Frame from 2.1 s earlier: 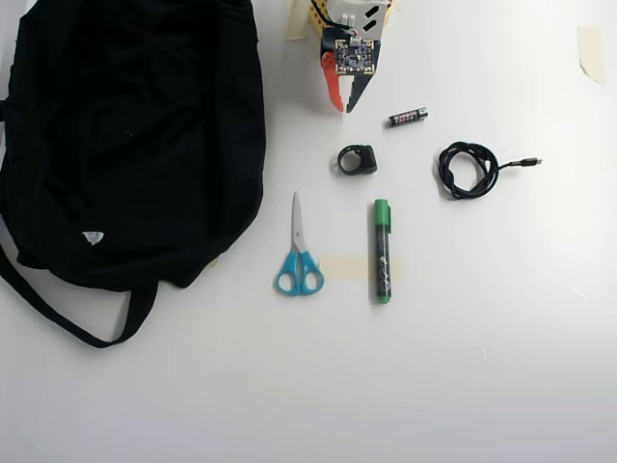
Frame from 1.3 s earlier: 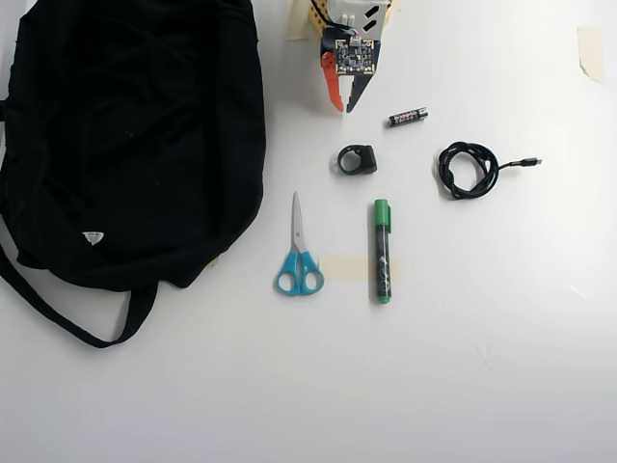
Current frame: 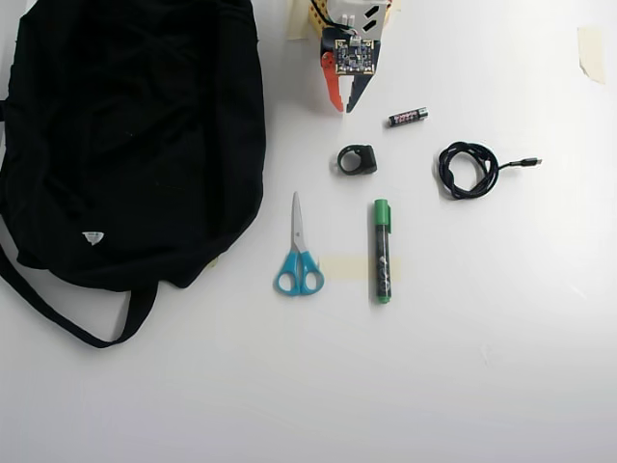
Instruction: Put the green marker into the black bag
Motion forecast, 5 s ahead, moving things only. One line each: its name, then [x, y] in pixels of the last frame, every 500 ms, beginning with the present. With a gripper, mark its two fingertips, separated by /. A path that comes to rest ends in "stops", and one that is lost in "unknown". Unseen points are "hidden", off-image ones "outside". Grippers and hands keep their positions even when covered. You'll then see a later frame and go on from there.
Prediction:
gripper: [348, 113]/[348, 113] [347, 122]/[347, 122] [361, 134]/[361, 134] [374, 155]/[374, 155] [381, 205]/[381, 205] [391, 254]/[391, 254] [401, 267]/[401, 267] [379, 266]/[378, 266] [378, 270]/[378, 269] [371, 257]/[371, 257] [374, 224]/[374, 224]

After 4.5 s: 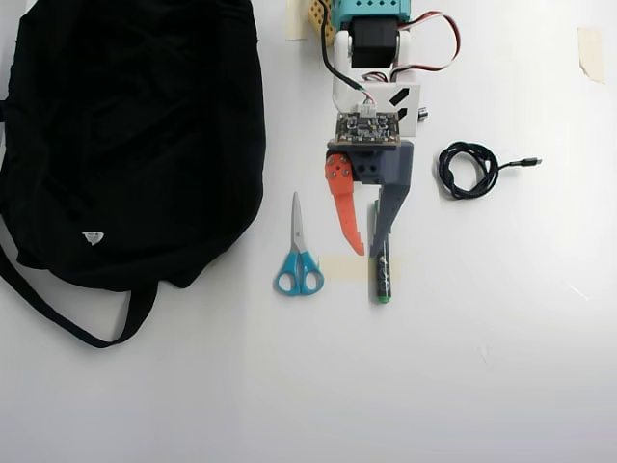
gripper: [371, 257]/[371, 257] [374, 224]/[374, 224] [381, 196]/[380, 196] [388, 190]/[387, 190] [392, 189]/[392, 189] [403, 186]/[403, 186] [394, 186]/[394, 186] [390, 209]/[384, 215] [386, 221]/[379, 227] [398, 223]/[387, 234] [415, 212]/[402, 226]

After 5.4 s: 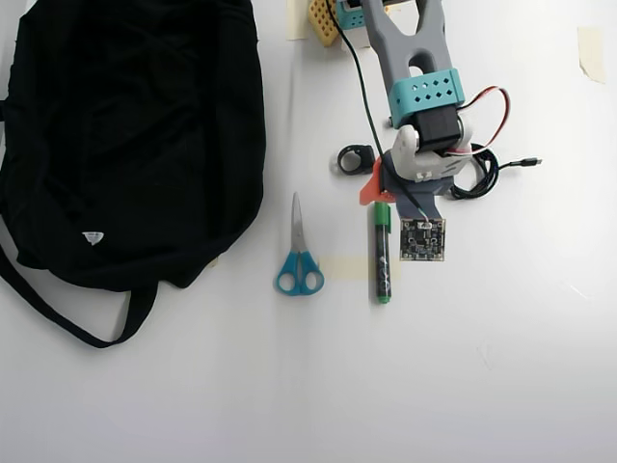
gripper: [412, 214]/[395, 234] [413, 225]/[396, 245] [414, 234]/[397, 254] [408, 236]/[391, 256] [406, 243]/[389, 262] [411, 246]/[395, 266] [412, 250]/[395, 269] [410, 249]/[394, 268] stops

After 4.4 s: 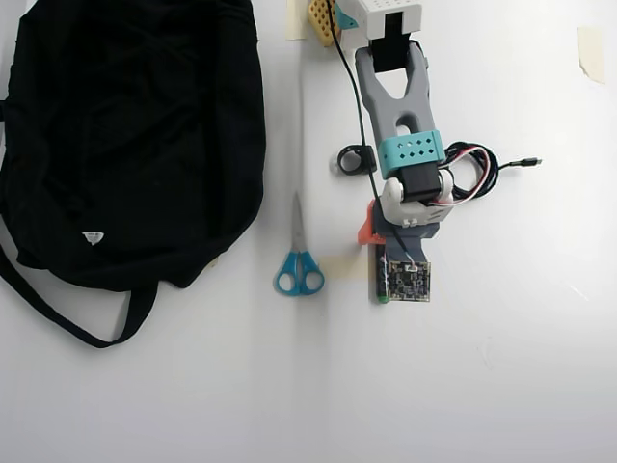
green marker: [383, 251] [386, 251] [389, 252] [392, 252] [393, 252] [395, 253] [397, 252] [398, 251] [399, 251] [400, 249] [395, 232]
gripper: [404, 251]/[391, 266] [406, 251]/[393, 266] [408, 251]/[400, 260] [409, 250]/[403, 257] [409, 250]/[405, 254] [409, 250]/[405, 254] [408, 247]/[405, 251] [410, 247]/[406, 251] [412, 248]/[409, 252] [413, 247]/[410, 252] [409, 238]/[405, 243]

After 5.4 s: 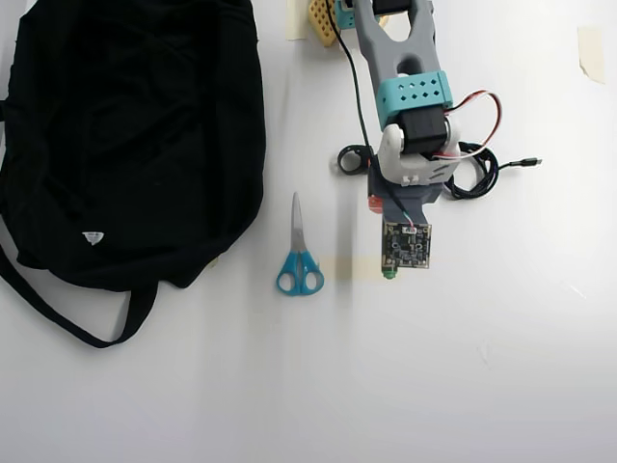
green marker: [390, 219] [349, 207] [308, 191] [257, 161] [185, 104] [125, 62] [131, 91] stops
gripper: [401, 222]/[397, 226] [367, 209]/[362, 212] [318, 202]/[312, 204] [266, 170]/[259, 171] [200, 119]/[193, 117] [128, 79]/[122, 75] [131, 90]/[100, 69] [283, 176]/[283, 176] [364, 167]/[364, 167] [372, 149]/[371, 149] [368, 141]/[368, 141]

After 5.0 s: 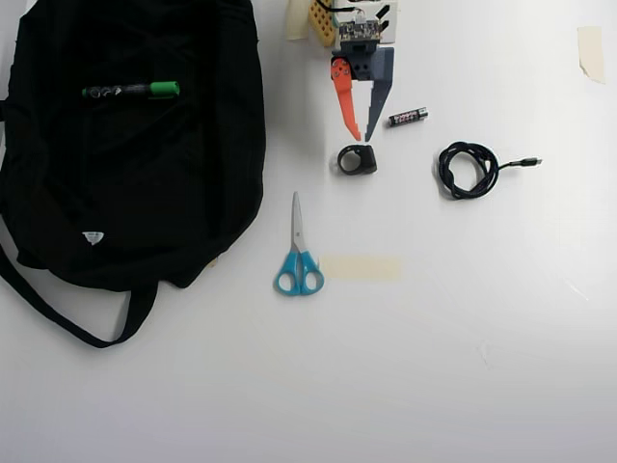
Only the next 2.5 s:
gripper: [368, 141]/[368, 141] [373, 134]/[373, 134] [365, 114]/[365, 114] stops

